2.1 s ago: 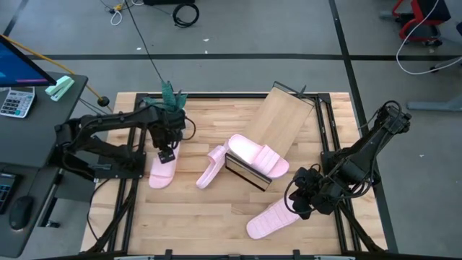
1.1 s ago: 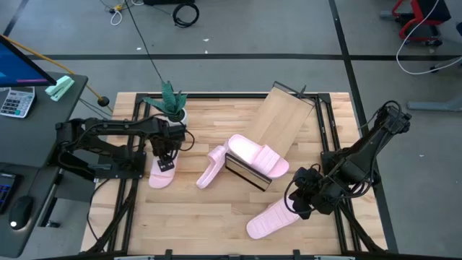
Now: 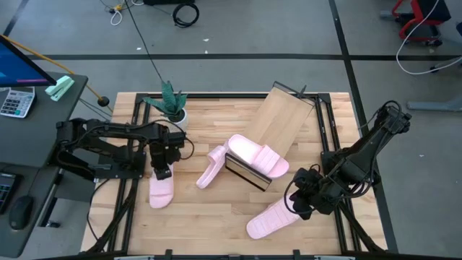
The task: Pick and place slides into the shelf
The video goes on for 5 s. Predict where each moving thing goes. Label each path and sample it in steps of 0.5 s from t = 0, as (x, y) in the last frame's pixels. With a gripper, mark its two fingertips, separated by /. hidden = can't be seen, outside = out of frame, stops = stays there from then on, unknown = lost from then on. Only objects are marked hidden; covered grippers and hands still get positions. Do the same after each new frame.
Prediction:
pink slide sandal: (162, 179) (173, 181) (189, 168) (230, 143) (258, 125) (275, 123) (274, 128) (274, 129) (275, 134) stops
robot's left gripper: (163, 179)/(163, 179) (172, 181)/(172, 181) (190, 165)/(190, 165) (229, 137)/(229, 137) (256, 121)/(256, 121) (272, 119)/(272, 119) (274, 124)/(274, 124) (274, 124)/(274, 124) (275, 128)/(275, 128) (275, 132)/(275, 132) (274, 132)/(274, 132)

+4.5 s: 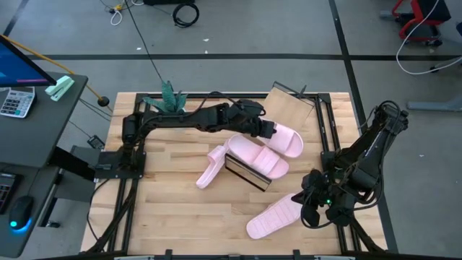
robot's left gripper: (275, 132)/(275, 132) (274, 132)/(274, 132) (274, 133)/(274, 133) (273, 135)/(275, 135) (273, 132)/(276, 133) (257, 118)/(262, 121) (235, 139)/(240, 143) (216, 148)/(221, 151) (206, 165)/(211, 169) (202, 184)/(206, 187) (187, 184)/(190, 187)
robot's right gripper: (292, 200)/(292, 199) (292, 200)/(292, 199) (292, 200)/(292, 199) (292, 200)/(292, 199) (292, 200)/(292, 199) (293, 201)/(294, 200) (300, 199)/(300, 198) stops

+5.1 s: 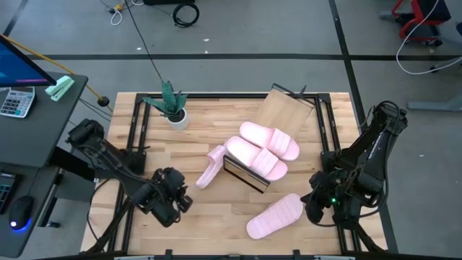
pink slide sandal: (214, 164) (214, 164) (214, 164) (214, 164) (214, 164) (214, 164) (214, 164) (213, 161) (205, 156) (199, 140) (212, 117)
robot's left gripper: (185, 183)/(188, 186) (188, 165)/(190, 170) (193, 171)/(194, 173) (202, 167)/(202, 168) (206, 159)/(206, 161) (208, 156)/(207, 164) (212, 150)/(211, 160) (212, 149)/(212, 150) (204, 146)/(204, 147) (194, 127)/(194, 128) (203, 101)/(204, 101)
robot's right gripper: (301, 200)/(301, 199) (295, 201)/(296, 201) (288, 201)/(288, 201) (287, 211)/(288, 210) (291, 216)/(292, 215) (291, 216)/(292, 216) (291, 216)/(292, 216) (291, 216)/(292, 215) (290, 214)/(291, 214) (288, 209)/(289, 209) (287, 206)/(287, 205)

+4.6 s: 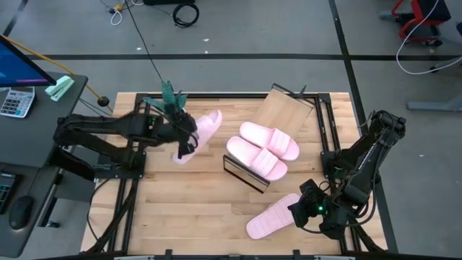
pink slide sandal: (198, 136) (215, 113) (232, 90) (244, 82) (249, 95) (257, 90) (266, 93) (269, 94) (270, 89) (271, 83) (272, 79)
robot's left gripper: (194, 122)/(195, 123) (208, 99)/(208, 100) (226, 89)/(227, 89) (241, 75)/(241, 75) (241, 96)/(241, 96) (246, 86)/(246, 86) (257, 89)/(258, 89) (258, 84)/(259, 84) (258, 81)/(259, 81) (263, 80)/(264, 80) (265, 75)/(265, 75)
robot's right gripper: (288, 208)/(288, 207) (286, 205)/(287, 205) (283, 204)/(283, 204) (285, 209)/(286, 208) (285, 196)/(286, 195) (279, 169)/(279, 168) (273, 142)/(282, 127) (264, 131)/(278, 116) (265, 121)/(277, 114) (266, 135)/(275, 123) (274, 124)/(283, 115)

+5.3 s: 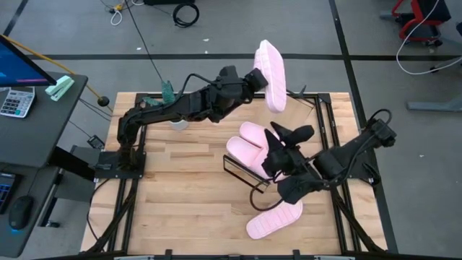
pink slide sandal: (271, 76) (271, 75) (271, 74) (271, 73) (272, 73) (272, 73) (271, 71) (275, 69) (287, 64) (299, 59) (309, 57)
robot's left gripper: (263, 74)/(263, 74) (262, 73)/(263, 73) (262, 73)/(263, 72) (262, 71)/(262, 70) (264, 72)/(264, 72) (265, 72)/(265, 72) (264, 72)/(265, 71) (264, 70)/(266, 69) (261, 73)/(269, 69) (269, 89)/(280, 89) (266, 111)/(277, 119)
robot's right gripper: (266, 127)/(272, 120) (280, 120)/(283, 116) (286, 115)/(292, 107) (276, 114)/(290, 95) (270, 110)/(281, 92) (272, 106)/(278, 95) (275, 101)/(279, 95) (278, 98)/(282, 93) (285, 93)/(289, 89) (313, 75)/(317, 72) (329, 67)/(333, 66)

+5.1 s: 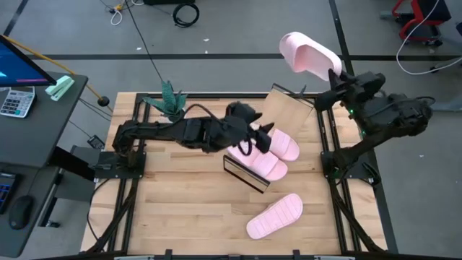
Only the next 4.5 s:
pink slide sandal: (310, 56) (294, 85) (290, 90) (286, 94) (283, 97) (268, 99) (276, 93) (280, 91) (279, 93) (280, 96)
robot's left gripper: (262, 114)/(273, 123) (249, 123)/(260, 133) (232, 115)/(243, 126) (232, 123)/(242, 134) (232, 125)/(241, 136) (231, 128)/(240, 140) (230, 131)/(239, 142) (230, 122)/(239, 132) (228, 112)/(238, 120) (227, 105)/(237, 113)
robot's right gripper: (330, 68)/(334, 67) (314, 93)/(316, 92) (306, 106)/(308, 106) (303, 105)/(305, 106) (300, 106)/(301, 107) (286, 110)/(287, 111) (299, 95)/(300, 96) (299, 98)/(299, 99) (298, 100)/(299, 102) (299, 103)/(299, 104)

